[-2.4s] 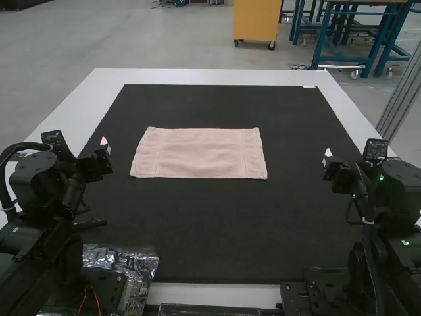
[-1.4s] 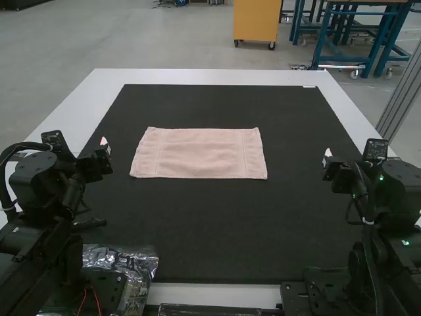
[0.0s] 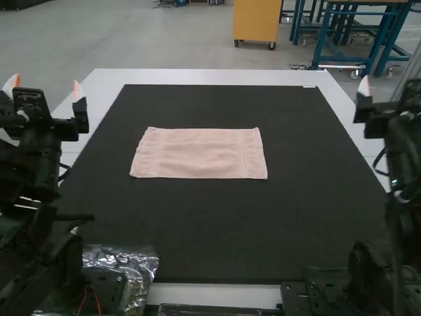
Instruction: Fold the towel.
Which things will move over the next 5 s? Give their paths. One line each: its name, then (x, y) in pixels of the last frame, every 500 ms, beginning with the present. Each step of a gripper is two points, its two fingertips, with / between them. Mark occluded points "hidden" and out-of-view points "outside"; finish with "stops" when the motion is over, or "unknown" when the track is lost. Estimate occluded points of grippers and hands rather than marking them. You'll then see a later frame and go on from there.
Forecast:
robot's left gripper: (19, 85)/(75, 89) (70, 75)/(110, 80) (105, 125)/(135, 124) (114, 145)/(139, 142) (116, 137)/(141, 137) (126, 136)/(149, 138) (128, 139)/(150, 141) (145, 138)/(145, 138) (142, 127)/(142, 127) (138, 126)/(138, 126) (134, 139)/(134, 139)
robot's right gripper: (367, 87)/outside (320, 78)/(356, 75) (296, 119)/(323, 120) (267, 137)/(289, 136) (258, 134)/(279, 132) (252, 138)/(272, 135) (250, 141)/(269, 136) (258, 138)/(258, 138) (259, 131)/(259, 131) (263, 130)/(263, 130) (264, 143)/(264, 143)

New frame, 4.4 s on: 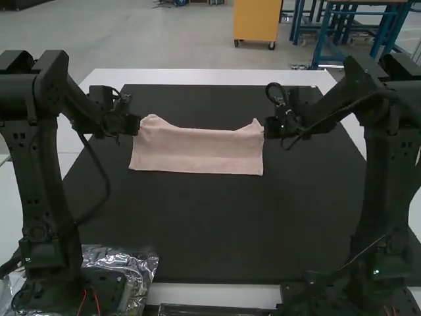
pink towel: (198, 149) (198, 153) (197, 159) (197, 159) (196, 159) (196, 159) (206, 160) (216, 161) (224, 162) (231, 162) (234, 161)
robot's left gripper: (140, 123)/(140, 123) (134, 136)/(134, 136) (129, 151)/(138, 152) (105, 150)/(130, 151) (103, 143)/(129, 143) (103, 138)/(128, 137) stops
robot's right gripper: (262, 128)/(262, 128) (264, 137)/(264, 137) (261, 163)/(269, 163) (251, 162)/(270, 161) (249, 163)/(268, 161) (257, 166)/(257, 166) (268, 164)/(283, 162) (266, 150)/(287, 147) (266, 158)/(287, 154) (277, 161)/(277, 161) (310, 149)/(310, 149)

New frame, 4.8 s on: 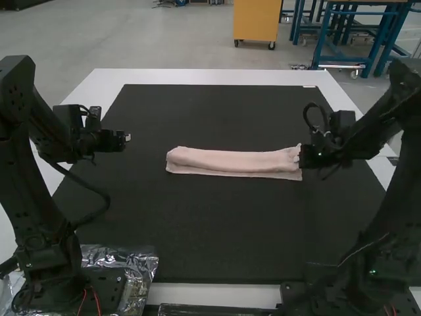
pink towel: (236, 163) (232, 159) (229, 156) (220, 157) (215, 157) stops
robot's left gripper: (103, 137)/(128, 136) (102, 135)/(128, 135) (102, 137)/(128, 137) (102, 138)/(128, 139) (103, 138)/(129, 140) (108, 140)/(133, 142) (112, 141)/(137, 143) (111, 140)/(137, 142) (116, 119)/(142, 123) (119, 82)/(148, 87) (96, 34)/(135, 41)
robot's right gripper: (294, 161)/(294, 161) (298, 141)/(298, 141) (239, 138)/(239, 138) (213, 143)/(213, 143) (193, 138)/(197, 137) (191, 124)/(191, 124) (209, 117)/(209, 117) (208, 136)/(208, 136) (208, 156)/(208, 156) (225, 81)/(234, 80) (295, 6)/(328, 1)

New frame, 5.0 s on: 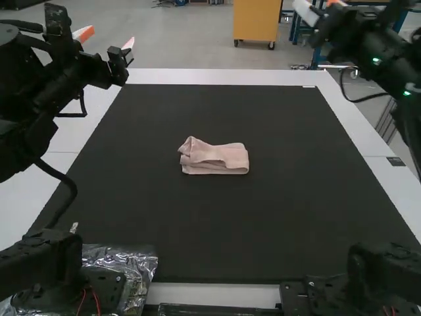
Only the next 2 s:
robot's left gripper: (96, 34)/(135, 41) (20, 33)/(77, 45) (49, 66)/(101, 81) (96, 140)/(132, 148) (90, 143)/(126, 146)
robot's right gripper: (295, 6)/(328, 1) (416, 13)/outside (343, 94)/(388, 91) (323, 155)/(360, 152) (321, 157)/(359, 152)

